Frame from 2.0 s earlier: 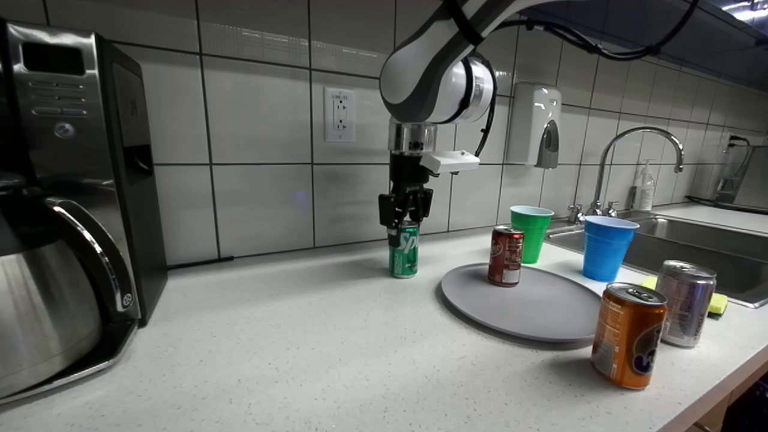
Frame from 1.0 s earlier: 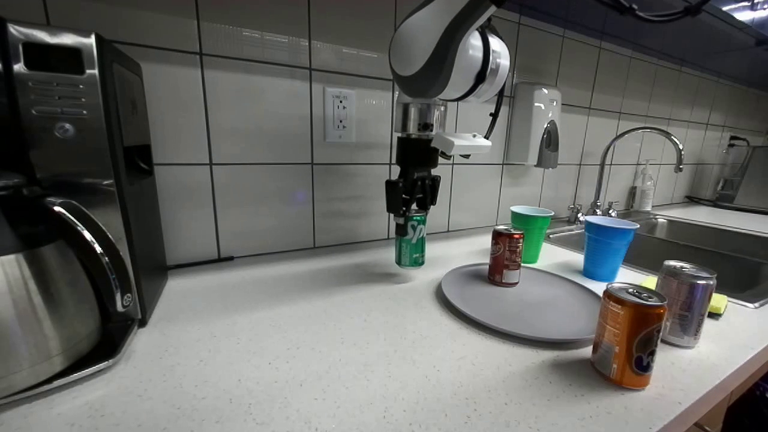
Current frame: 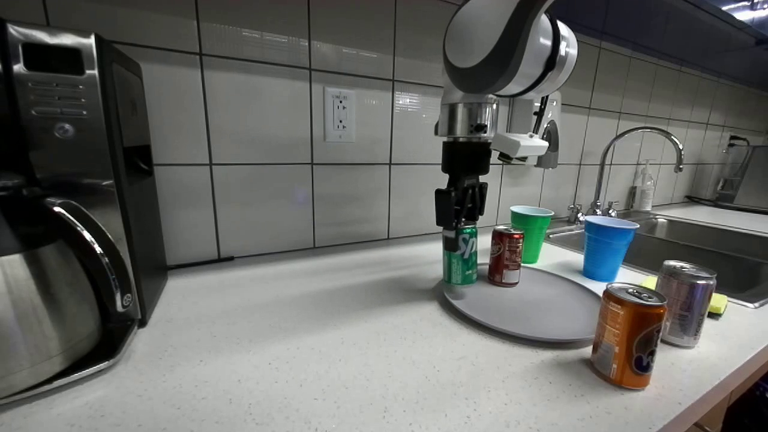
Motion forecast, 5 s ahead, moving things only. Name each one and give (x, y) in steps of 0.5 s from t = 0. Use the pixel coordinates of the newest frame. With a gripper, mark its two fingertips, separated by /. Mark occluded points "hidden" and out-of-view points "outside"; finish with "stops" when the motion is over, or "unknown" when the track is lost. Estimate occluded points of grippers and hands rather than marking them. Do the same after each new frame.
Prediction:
green Sprite can: (460, 253) (473, 259) (486, 264) (488, 268) stops
gripper: (465, 242)/(452, 251) (483, 247)/(471, 257) (491, 252)/(479, 262) (495, 239)/(477, 251) (509, 233)/(488, 242) (540, 236)/(519, 245) (556, 243)/(532, 255) (562, 252)/(533, 268) (570, 277)/(538, 296) (585, 294)/(553, 319) (598, 289)/(565, 315)

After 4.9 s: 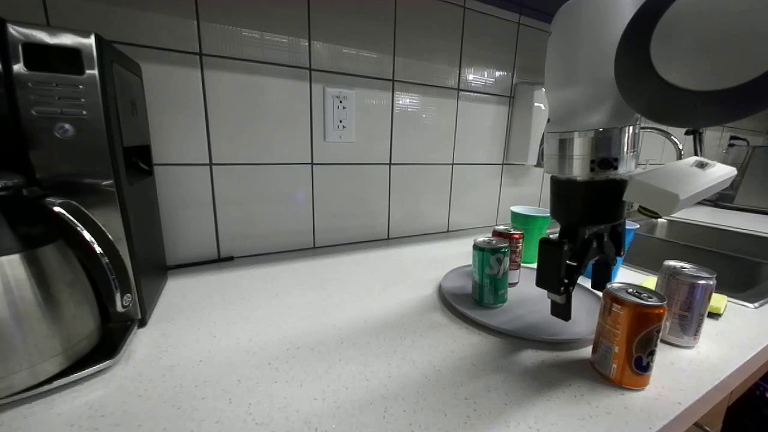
gripper: (596, 290)/(563, 317) (615, 283)/(578, 306) (614, 278)/(573, 294) (620, 282)/(580, 296) (621, 283)/(581, 297) (622, 288)/(583, 304) (622, 290)/(583, 307) (625, 294)/(588, 314) stops

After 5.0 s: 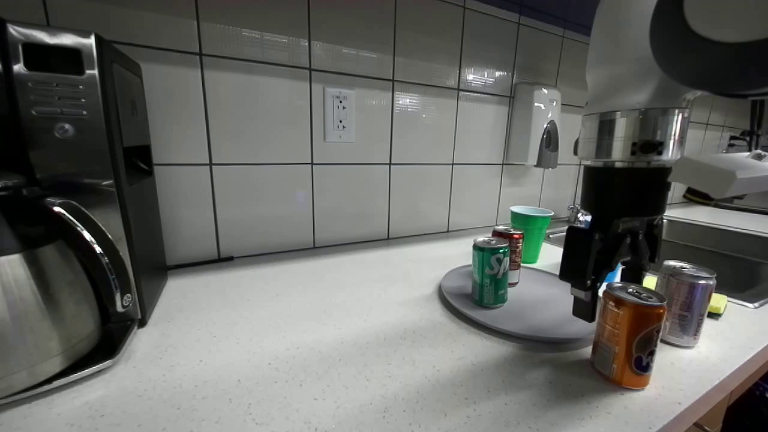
gripper: (624, 298)/(587, 318) (624, 299)/(586, 318) (625, 301)/(587, 321) (627, 303)/(589, 324) (627, 303)/(589, 324) (626, 305)/(590, 324) (620, 314)/(596, 327) (630, 305)/(593, 326) stops

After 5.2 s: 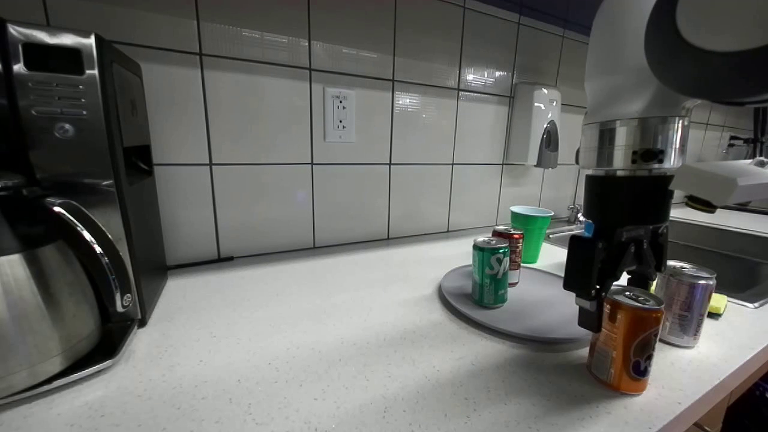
gripper: (631, 308)/(593, 329) (630, 308)/(592, 329) (626, 303)/(588, 323) (620, 289)/(582, 308) (618, 274)/(580, 291) (637, 251)/(598, 266) (660, 251)/(623, 267) (660, 249)/(622, 266) (655, 249)/(616, 265) (651, 253)/(612, 269) (650, 270)/(610, 288)

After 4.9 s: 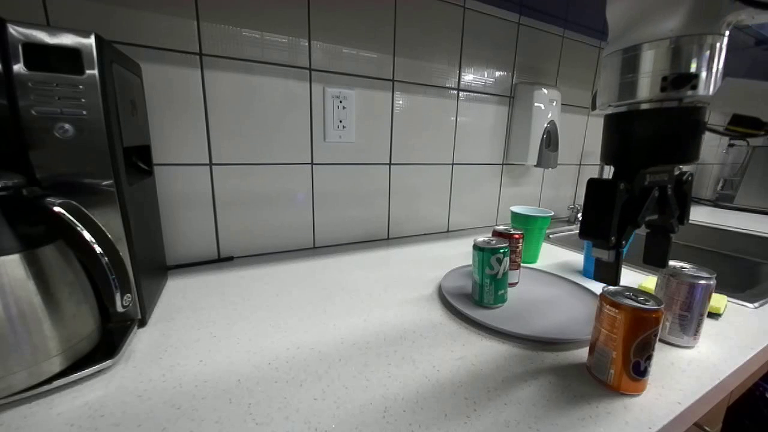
orange Fanta can: (625, 340) (625, 340) (625, 340) (625, 340) (625, 338) (620, 326) (612, 301) (596, 275) (569, 264) (556, 282) (546, 295)
gripper: (649, 265)/(610, 282) (654, 285)/(614, 305) (653, 299)/(613, 322) (647, 314)/(608, 339) (641, 329)/(615, 347) (635, 317)/(609, 334) (626, 293)/(600, 308) (613, 269)/(586, 281) (584, 259)/(557, 269) (570, 277)/(544, 287) (564, 283)/(535, 295)

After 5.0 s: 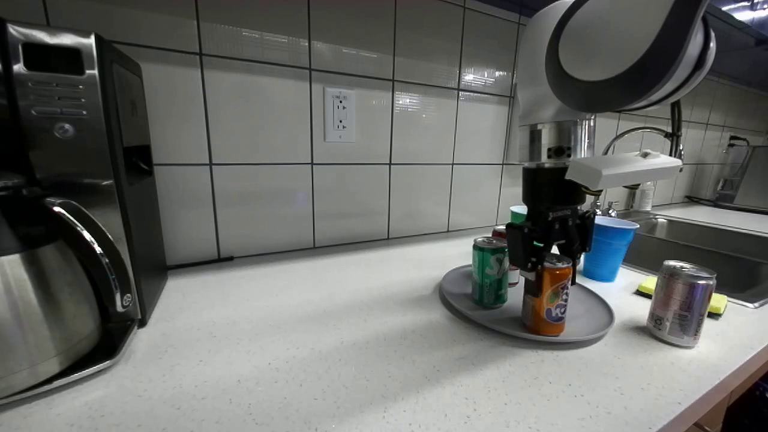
gripper: (564, 283)/(535, 295) (563, 265)/(523, 280) (577, 243)/(535, 256) (625, 232)/(580, 246) (663, 229)/(615, 242) (684, 224)/(633, 234) (708, 228)/(652, 236) (721, 242)/(662, 249) (726, 264)/(667, 272) (732, 279)/(672, 287) (730, 292)/(669, 301)

